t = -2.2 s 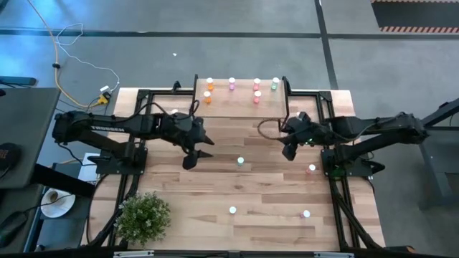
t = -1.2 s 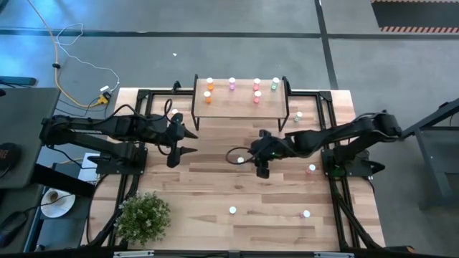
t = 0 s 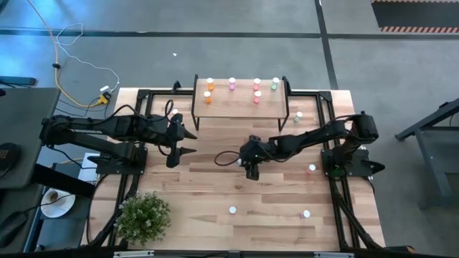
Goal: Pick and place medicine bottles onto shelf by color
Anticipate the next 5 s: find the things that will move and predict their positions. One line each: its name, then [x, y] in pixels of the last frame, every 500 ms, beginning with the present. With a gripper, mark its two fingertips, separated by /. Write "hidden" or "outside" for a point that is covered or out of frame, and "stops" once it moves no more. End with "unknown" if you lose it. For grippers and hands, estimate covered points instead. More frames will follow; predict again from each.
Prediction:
green medicine bottle: [240, 162] [240, 162] [241, 160] [244, 156] [259, 125] [278, 94] [275, 97] stops
robot's right gripper: [240, 166]/[241, 157] [238, 167]/[239, 158] [238, 165]/[239, 160] [242, 158]/[243, 153] [256, 127]/[257, 122] [274, 95]/[277, 90] [273, 98]/[275, 94] stops

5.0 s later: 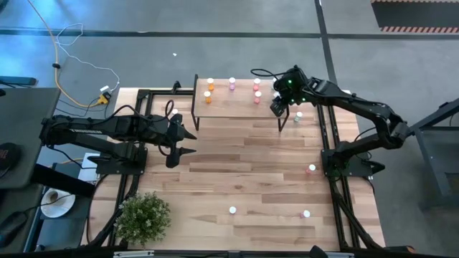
robot's left gripper: [197, 139]/[196, 151] [197, 139]/[196, 151] [197, 139]/[196, 151] [197, 139]/[196, 151] [196, 137]/[196, 148] [177, 105]/[184, 114] [169, 102]/[178, 107] [169, 102]/[175, 110] [169, 105]/[175, 112] stops
robot's right gripper: [273, 101]/[277, 96] [273, 99]/[278, 94] [270, 96]/[275, 91] [271, 90]/[276, 85] [279, 91]/[284, 86] [279, 102]/[283, 97] [278, 106]/[282, 100] stops

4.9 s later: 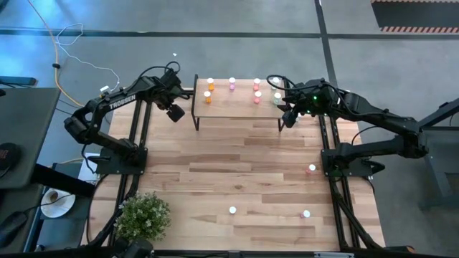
orange medicine bottle: hidden hidden hidden hidden hidden hidden hidden hidden hidden [177, 90] [187, 91]
robot's left gripper: [168, 106]/[174, 112] [168, 108]/[174, 115] [170, 109]/[176, 115] [171, 110]/[177, 116] [171, 110]/[178, 116] [172, 111]/[177, 115] [172, 113]/[176, 116] [172, 110]/[175, 113] [169, 101]/[172, 105] [168, 89]/[172, 93] [180, 89]/[184, 93]

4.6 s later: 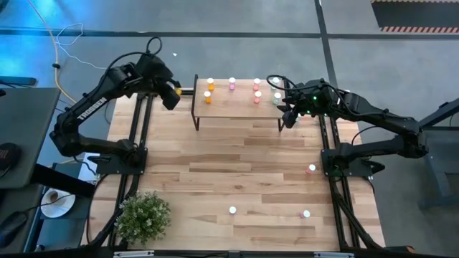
orange medicine bottle: [177, 90] [189, 91] [196, 92] hidden hidden hidden hidden hidden hidden hidden hidden
robot's left gripper: [170, 88]/[174, 92] [183, 89]/[187, 94] [194, 94]/[197, 99] [203, 103]/[205, 108] stops

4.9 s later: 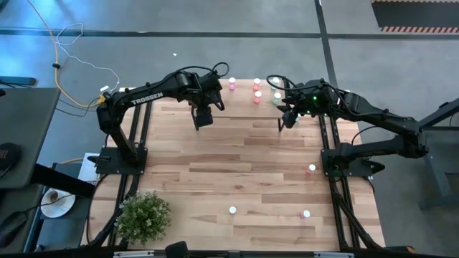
robot's left gripper: [206, 104]/[207, 110] [205, 102]/[207, 110] [206, 101]/[207, 111] [205, 100]/[207, 110] [207, 96]/[208, 106] [205, 98]/[207, 108] [212, 111]/[214, 121] [219, 131]/[219, 142] [219, 137]/[218, 148] stops
robot's right gripper: [277, 107]/[282, 101] [277, 107]/[282, 101] [277, 107]/[282, 101] [278, 108]/[282, 102] [278, 108]/[283, 102] [279, 114]/[283, 108] [285, 131]/[289, 125] [294, 156]/[298, 150] [302, 178]/[307, 172] [313, 200]/[318, 193] [319, 213]/[323, 207]

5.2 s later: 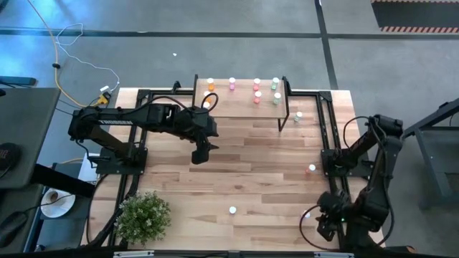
purple medicine bottle: [305, 214] [305, 214] [305, 214] [305, 214] [305, 214] [301, 211] [288, 193] [272, 166] [258, 140] [249, 116] [242, 93]
robot's left gripper: [218, 137]/[218, 148] [218, 137]/[218, 148] [218, 137]/[218, 148] [218, 137]/[218, 148] [218, 137]/[218, 148] [218, 137]/[218, 148] [213, 127]/[213, 137] [210, 115]/[212, 125] [209, 111]/[211, 121] [207, 112]/[209, 122] [201, 110]/[204, 120]
robot's right gripper: [317, 218]/[320, 212] [309, 222]/[314, 215] [305, 221]/[312, 214] [301, 217]/[308, 210] [302, 215]/[306, 212] [299, 213]/[303, 210] [285, 197]/[288, 193] [268, 169]/[271, 165] [253, 144]/[255, 139] [248, 113]/[250, 108] [241, 98]/[243, 93]

